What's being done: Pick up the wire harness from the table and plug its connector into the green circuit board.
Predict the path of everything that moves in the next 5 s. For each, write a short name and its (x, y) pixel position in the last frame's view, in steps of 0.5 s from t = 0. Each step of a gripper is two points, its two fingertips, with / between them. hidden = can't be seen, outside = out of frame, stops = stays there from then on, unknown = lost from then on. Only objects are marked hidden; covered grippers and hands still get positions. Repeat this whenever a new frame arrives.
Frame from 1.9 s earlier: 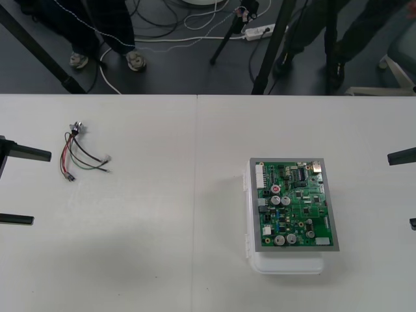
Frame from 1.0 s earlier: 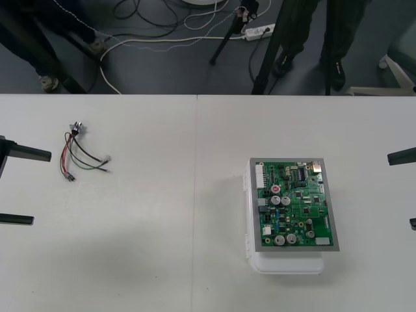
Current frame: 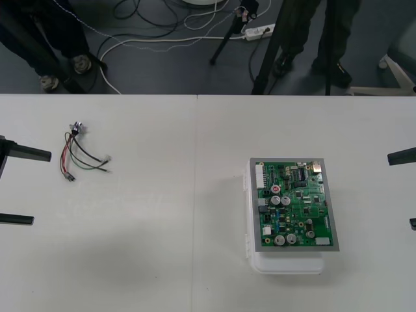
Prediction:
robot's left gripper: (29, 219)/(46, 163) (29, 219)/(46, 163) (29, 219)/(47, 164) (37, 223)/(53, 169) (36, 202)/(49, 152) (22, 182)/(35, 139) (11, 192)/(37, 156) (19, 158)/(50, 136) (22, 139)/(55, 124) (35, 129)/(69, 124) (46, 125)/(79, 129)
robot's right gripper: (406, 218)/(388, 162) (406, 218)/(388, 162) (406, 218)/(388, 162) (404, 227)/(386, 172) (412, 218)/(394, 165) (414, 206)/(404, 151) (399, 215)/(389, 161) (389, 215)/(377, 160) (383, 222)/(369, 165) (380, 226)/(364, 168) (384, 225)/(367, 167)

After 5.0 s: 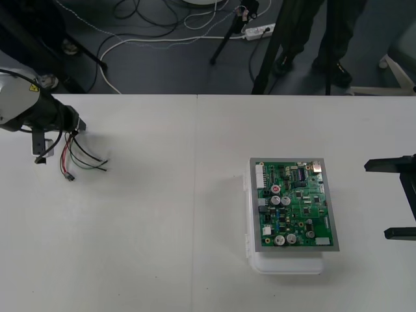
wire harness: (81, 151) (81, 151) (81, 151) (81, 151) (81, 151) (81, 151) (81, 151) (79, 152) (77, 151) (73, 151) (61, 150)
robot's left gripper: (46, 125)/(79, 129) (55, 125)/(87, 130) (58, 123)/(90, 127) (58, 120)/(90, 125) (57, 127)/(88, 132) (58, 128)/(89, 132) (65, 130)/(84, 133) (70, 131)/(80, 133) (67, 131)/(78, 133) (61, 130)/(72, 131) (45, 129)/(57, 129)

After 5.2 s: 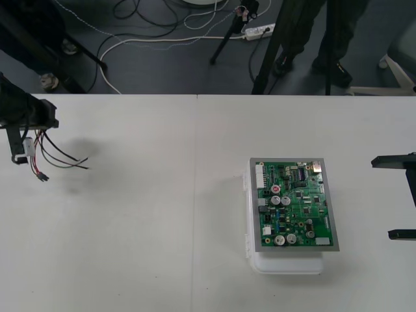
wire harness: (55, 150) (58, 147) (59, 143) (70, 151) (83, 162) (125, 193) (168, 224) (200, 230) (215, 216) (217, 206) (222, 208)
robot's left gripper: (39, 127)/(51, 126) (34, 129)/(45, 122) (39, 142)/(49, 131) (27, 160)/(35, 145) (62, 197)/(69, 180) (105, 242)/(114, 221) (151, 281)/(159, 258) (186, 296)/(193, 276) (195, 292)/(205, 274) (199, 277)/(211, 267) (201, 278)/(214, 268)
robot's right gripper: (388, 226)/(374, 164) (389, 226)/(374, 164) (389, 226)/(374, 164) (389, 227)/(374, 164) (389, 227)/(374, 164) (389, 227)/(374, 165) (389, 227)/(374, 165) (389, 227)/(374, 165) (384, 228)/(364, 168) (366, 223)/(342, 162) (353, 204)/(317, 147)

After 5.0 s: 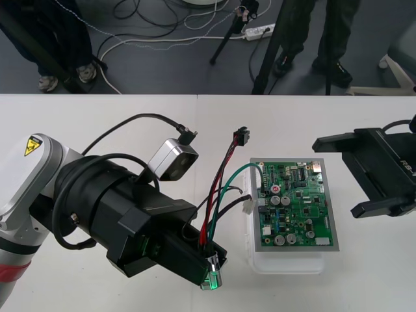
wire harness: (222, 208) (223, 209) (224, 210) (225, 211) (226, 213) (226, 213) (227, 213) (228, 213) (228, 213) (230, 213) (232, 212)
robot's left gripper: (201, 278)/(214, 268) (201, 280)/(215, 269) (202, 283)/(216, 272) (202, 283)/(216, 272) (203, 286)/(218, 275) stops
robot's right gripper: (353, 204)/(317, 147) (346, 162)/(309, 118) (336, 155)/(302, 113) (304, 139)/(270, 105) (270, 152)/(231, 119) (287, 136)/(231, 113) (304, 126)/(232, 110) (301, 136)/(232, 120) (303, 143)/(232, 124) (270, 132)/(260, 130) (269, 131)/(263, 130)

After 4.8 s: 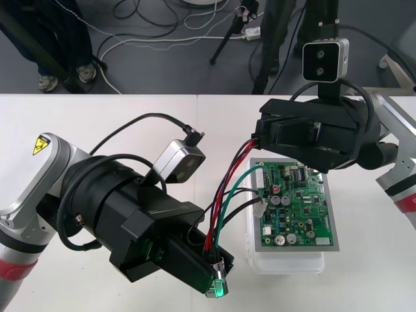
wire harness: (231, 213) (235, 211) (251, 205) (276, 195) (293, 185) (306, 199) (287, 173) (271, 157) (266, 144) (261, 144) (252, 140)
robot's left gripper: (205, 286)/(220, 275) (207, 286)/(222, 275) (197, 296)/(235, 263) (189, 231)/(211, 203) (167, 202)/(187, 175) (182, 172)/(190, 135) (184, 150)/(191, 101) (208, 161)/(215, 106) (216, 156)/(221, 104) (232, 147)/(235, 91) (246, 157)/(248, 104)
robot's right gripper: (269, 131)/(263, 129) (270, 131)/(263, 130) (270, 133)/(264, 131) (297, 137)/(290, 135) (341, 139)/(335, 137) (367, 160)/(360, 157) (325, 138)/(322, 134) (303, 125)/(301, 122) (296, 117)/(295, 112) (282, 121)/(282, 116) (271, 116)/(271, 110)

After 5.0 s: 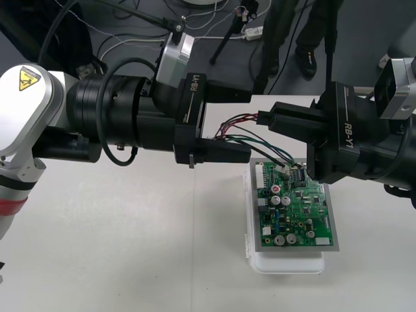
wire harness: (252, 140) (252, 144) (250, 146) (250, 148) (250, 148) (250, 147) (247, 151) (247, 151) (246, 150) (243, 150) (239, 150)
robot's left gripper: (246, 157)/(248, 104) (250, 152)/(253, 99) (249, 156)/(255, 102) (246, 164)/(256, 108) (247, 160)/(255, 111) (250, 143)/(253, 124) (251, 134)/(251, 133) (251, 134)/(251, 133) (251, 134)/(251, 132) (248, 133)/(248, 131) (238, 143)/(238, 142)
robot's right gripper: (271, 116)/(271, 110) (269, 121)/(270, 116) (269, 124)/(270, 119) (270, 125)/(270, 119) (270, 124)/(270, 118) (270, 123)/(271, 118) (271, 123)/(271, 117) (271, 123)/(271, 117) (270, 146)/(273, 96) (273, 157)/(277, 93) (285, 183)/(286, 129)

